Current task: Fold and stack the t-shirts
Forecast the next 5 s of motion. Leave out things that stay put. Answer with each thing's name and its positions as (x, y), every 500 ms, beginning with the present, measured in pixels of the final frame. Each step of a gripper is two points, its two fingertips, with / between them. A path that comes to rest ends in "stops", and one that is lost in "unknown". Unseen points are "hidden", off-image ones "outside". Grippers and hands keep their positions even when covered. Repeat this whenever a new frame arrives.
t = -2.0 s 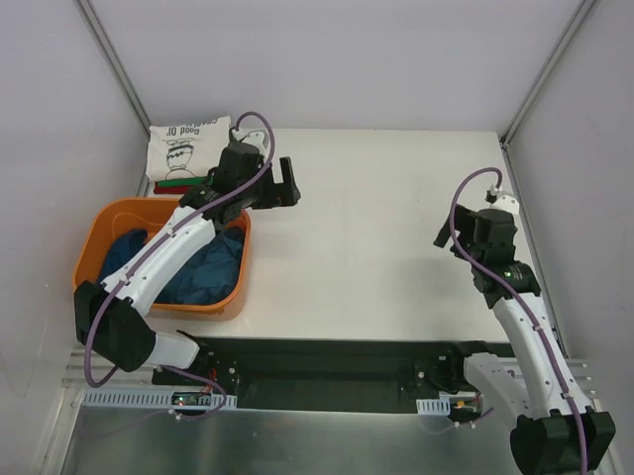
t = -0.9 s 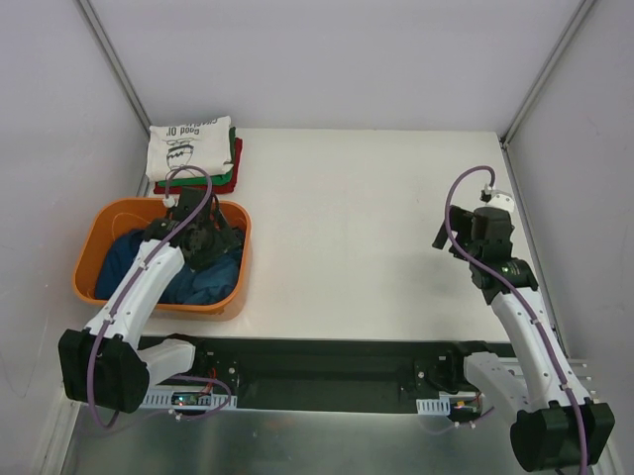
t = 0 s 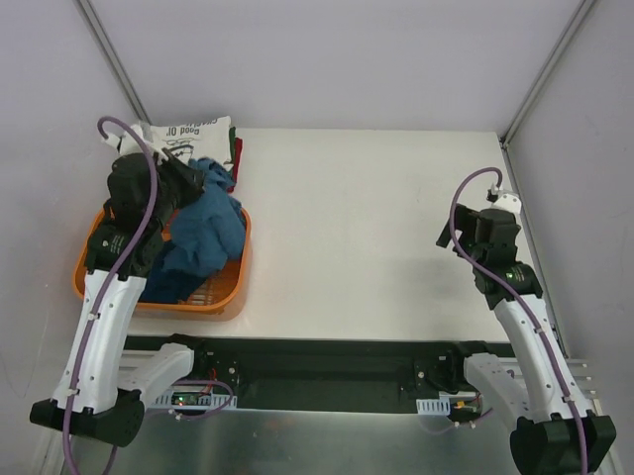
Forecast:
teal blue t-shirt: (201, 224) (282, 157) (370, 229) (389, 244) (389, 244) (388, 244) (372, 191) (371, 215) (392, 235) stops
robot's left gripper: (202, 172)/(202, 171) (315, 81)/(316, 81) (311, 172)/(339, 175) (316, 190)/(343, 190) (328, 204)/(349, 203) (341, 209)/(342, 209) (295, 137)/(296, 137) (245, 121)/(246, 121) (303, 145)/(328, 143) (284, 207)/(315, 204) (285, 261)/(307, 258)
robot's right gripper: (445, 230)/(480, 243) (463, 226)/(499, 242) (469, 231)/(506, 248) (427, 234)/(461, 246) (390, 214)/(418, 222) (410, 217)/(411, 217) (466, 180)/(466, 181) (535, 185)/(535, 185) (497, 204)/(498, 204) (476, 205)/(506, 225) (476, 246)/(505, 269)

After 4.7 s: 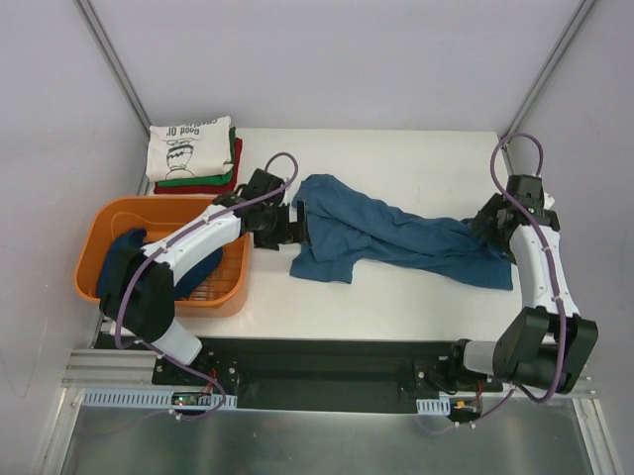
teal blue t-shirt: (393, 235) (393, 235) (394, 234) (394, 234) (395, 234) (394, 231) (393, 214) (395, 203) (380, 190) (393, 155) (394, 115)
robot's left gripper: (279, 247)/(309, 243) (289, 269)/(305, 267) (299, 267)/(300, 267) (293, 249)/(294, 249) (295, 247)/(296, 247) (295, 246)/(296, 246) (295, 165)/(295, 165) (248, 93)/(249, 94) (192, 60)/(193, 61) (273, 27)/(274, 27) outside
robot's right gripper: (477, 234)/(507, 256) (477, 246)/(506, 269) (492, 249)/(518, 276) (503, 289)/(514, 311) (496, 288)/(505, 303) (502, 292)/(502, 292) (539, 231)/(539, 231) (595, 189)/(595, 189) (620, 177)/(620, 177) (548, 119)/(548, 119) (588, 65)/(588, 65)

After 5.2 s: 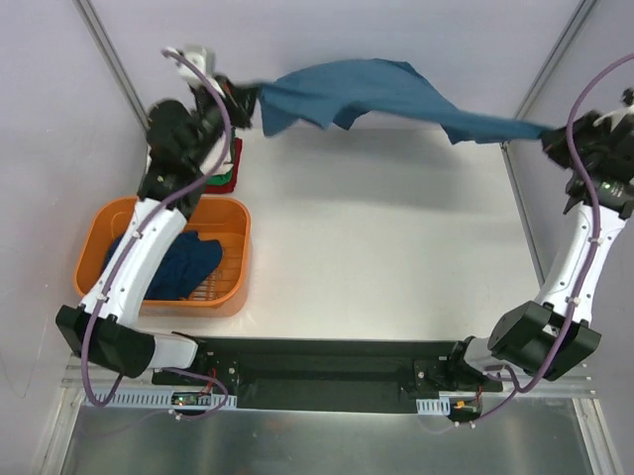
teal blue t-shirt: (381, 97) (379, 212) (377, 220) (376, 220) (376, 215) (386, 208) (390, 209) (390, 209) (391, 211) stops
robot's left gripper: (260, 86)/(261, 86) (284, 244)/(294, 243) (295, 236)/(324, 239) (315, 212)/(344, 216) (308, 225)/(335, 222) (308, 214)/(334, 210) (287, 248)/(314, 243) (294, 251)/(309, 247) (292, 244)/(293, 244) (282, 248)/(297, 244) (289, 280)/(321, 278)
robot's right gripper: (544, 134)/(544, 134) (493, 254)/(501, 262) (465, 243)/(495, 262) (448, 252)/(477, 271) (457, 242)/(483, 262) (475, 213)/(503, 230) (457, 255)/(476, 271) (455, 252)/(466, 263) (470, 266)/(470, 266) (470, 267)/(484, 277) (487, 260)/(511, 288)

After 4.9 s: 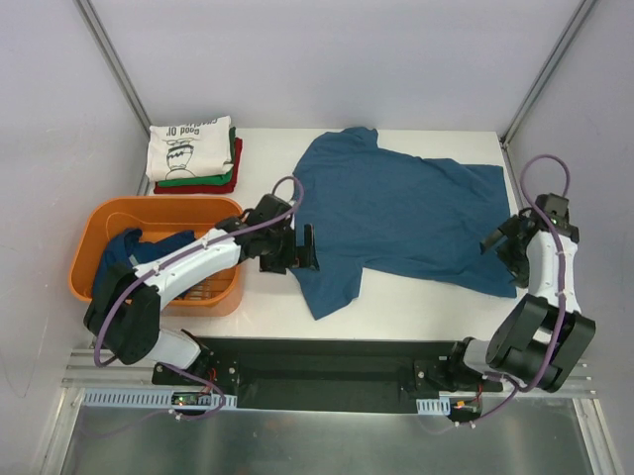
teal blue t-shirt: (390, 216) (390, 216) (390, 217) (385, 223) (384, 225) (389, 229) (393, 228) (394, 222) (395, 215) stops
robot's left gripper: (287, 271)/(318, 269) (302, 308)/(322, 309) (316, 309)/(316, 309) (303, 317)/(303, 317) (305, 313)/(306, 313) (304, 311)/(305, 311) (301, 297)/(302, 297) (323, 231)/(323, 231) (334, 195)/(334, 195) (336, 179)/(336, 179) (333, 169)/(357, 170)
robot's right gripper: (484, 254)/(509, 281) (487, 267)/(508, 296) (492, 268)/(511, 298) (495, 285)/(511, 313) (497, 300)/(504, 312) (503, 309)/(503, 309) (502, 312)/(502, 312) (510, 286)/(510, 286) (511, 272)/(511, 272) (511, 267)/(511, 267) (500, 243)/(521, 265)

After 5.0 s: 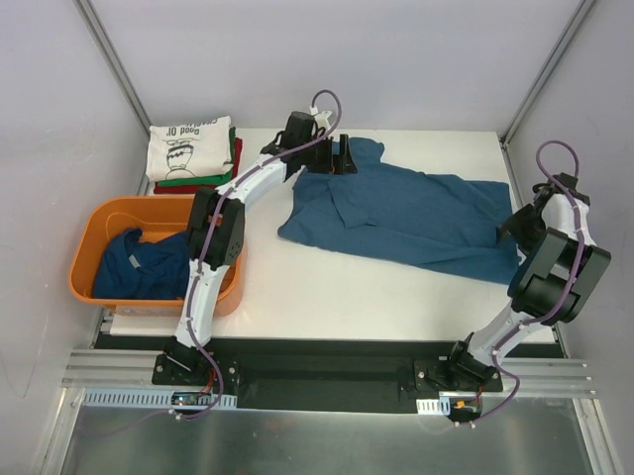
teal blue t-shirt: (395, 213) (395, 213) (388, 215) (383, 244) stops
robot's left gripper: (333, 169)/(357, 170) (322, 206)/(347, 204) (303, 235)/(329, 229) (295, 266)/(324, 262) (321, 268)/(341, 267) (332, 265)/(341, 264) (348, 247)/(349, 247) (355, 227)/(373, 230) (322, 213)/(352, 217) (288, 270)/(318, 266) (295, 272)/(324, 268)
robot's right gripper: (500, 243)/(521, 265) (461, 247)/(487, 269) (454, 252)/(479, 274) (453, 264)/(480, 286) (457, 255)/(485, 277) (459, 254)/(487, 275) (460, 253)/(488, 275) (460, 252)/(488, 275) (426, 248)/(456, 262) (323, 228)/(346, 235) (328, 201)/(353, 207)

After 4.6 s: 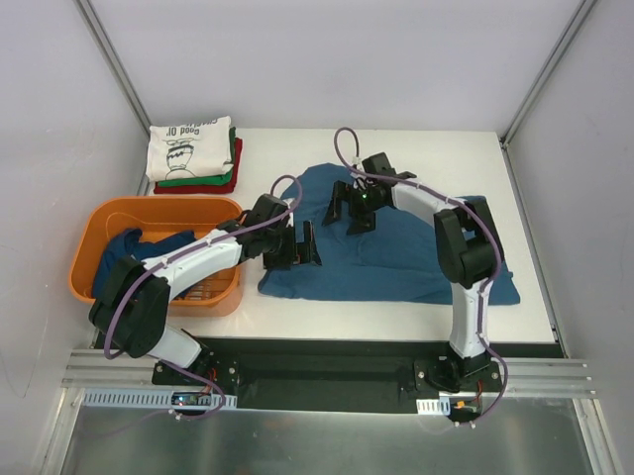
robot's left gripper: (291, 267)/(321, 263) (294, 277)/(323, 273) (287, 284)/(317, 280) (306, 167)/(335, 164) (291, 169)/(316, 169) (293, 177)/(318, 177) (300, 182)/(313, 181) (307, 181)/(308, 181) (307, 176)/(308, 176) (307, 178)/(308, 178) (305, 173)/(306, 173)
robot's right gripper: (324, 224)/(347, 232) (337, 208)/(363, 212) (415, 212)/(444, 225) (449, 190)/(480, 202) (453, 195)/(483, 206) (450, 199)/(479, 211) (447, 202)/(475, 213) (451, 194)/(475, 204) (458, 196)/(472, 202) (472, 200)/(472, 201) (477, 199)/(477, 199)

